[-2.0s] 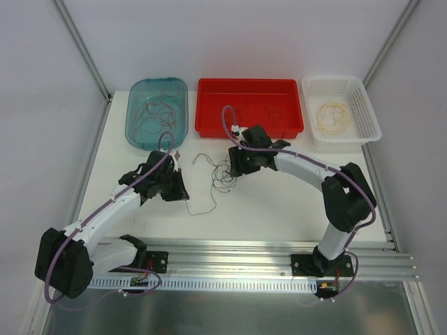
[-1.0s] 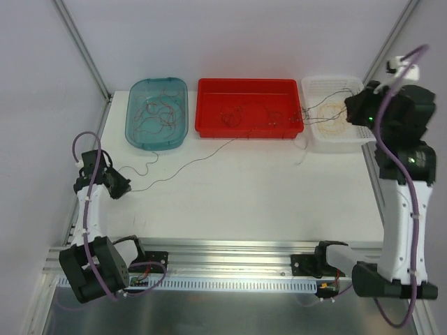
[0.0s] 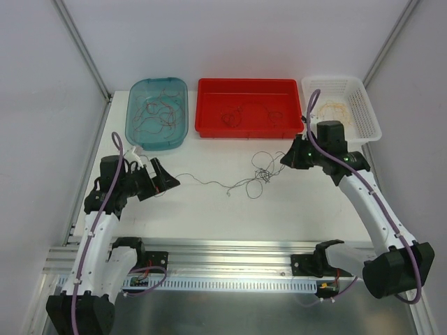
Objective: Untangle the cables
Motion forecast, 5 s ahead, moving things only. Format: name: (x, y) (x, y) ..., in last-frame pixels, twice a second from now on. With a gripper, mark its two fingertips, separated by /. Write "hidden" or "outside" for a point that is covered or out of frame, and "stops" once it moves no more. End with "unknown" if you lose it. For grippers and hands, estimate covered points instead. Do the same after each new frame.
thin black cable: (215, 178) (218, 181) (218, 183) (218, 183) (218, 183) (217, 184) (216, 184) (212, 182) (212, 182) (205, 178) (188, 169)
thin black cable: (262, 174) (266, 184) (268, 191) (268, 191) (268, 191) (269, 191) (269, 192) (271, 191) (271, 191) (284, 175) (323, 126)
robot's left gripper: (161, 189)/(178, 181) (166, 189)/(185, 181) (202, 182)/(224, 182) (225, 183)/(241, 190) (230, 187)/(238, 193) (233, 189)/(234, 189) (233, 193)/(234, 194) (230, 187)/(231, 187) (231, 187)/(232, 187) (210, 173)/(211, 173) (164, 178)/(165, 178)
robot's right gripper: (282, 161)/(282, 161) (293, 175)/(304, 178) (272, 173)/(285, 172) (257, 183)/(266, 183) (264, 183)/(274, 184) (260, 182)/(270, 183) (254, 186)/(263, 188) (258, 187)/(268, 189) (253, 185)/(261, 186) (265, 183)/(265, 183) (347, 118)/(347, 118)

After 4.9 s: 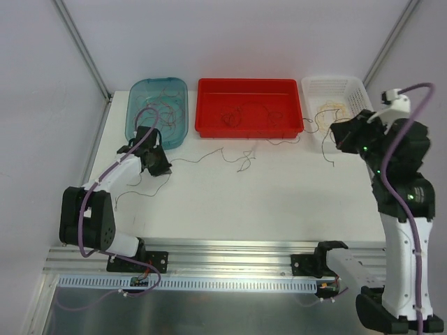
thin black cable: (191, 168) (180, 171) (179, 175) (189, 175) (200, 170) (218, 153) (221, 144) (229, 132) (241, 127) (243, 141) (244, 143)
thin black cable: (318, 129) (337, 117) (311, 112) (275, 113) (248, 114) stops
robot's left gripper: (170, 172)/(171, 171) (159, 186)/(160, 185) (186, 190)/(187, 190) (214, 183)/(215, 183) (217, 159)/(217, 159) (216, 102)/(217, 102) (227, 96)/(228, 97) (239, 43)/(240, 43) (249, 57)/(254, 59) (216, 93)/(240, 99) (163, 148)/(188, 148)
robot's right gripper: (332, 125)/(332, 125) (339, 105)/(339, 105) (303, 92)/(303, 92) (273, 80)/(274, 80) (271, 116)/(286, 119) (274, 140)/(292, 137) (258, 169)/(276, 162) (280, 175)/(302, 168) (285, 190)/(306, 183) (280, 188)/(301, 184) (263, 168)/(284, 172)

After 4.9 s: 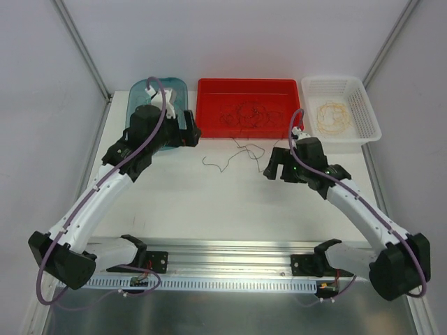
thin black cable: (244, 143) (244, 143) (244, 143) (246, 141) (251, 119) (255, 114) (253, 121) (252, 123) (252, 123) (250, 120) (247, 118)
robot's left gripper: (175, 130)/(201, 131) (146, 171)/(172, 170) stops
robot's right gripper: (265, 173)/(287, 175) (249, 150)/(268, 156) (241, 151)/(258, 155) (257, 155)/(257, 155) (259, 100)/(259, 100) (263, 64)/(263, 64) (255, 98)/(273, 104) (247, 115)/(265, 118) (232, 143)/(244, 146) (233, 142)/(233, 142) (242, 90)/(253, 92)

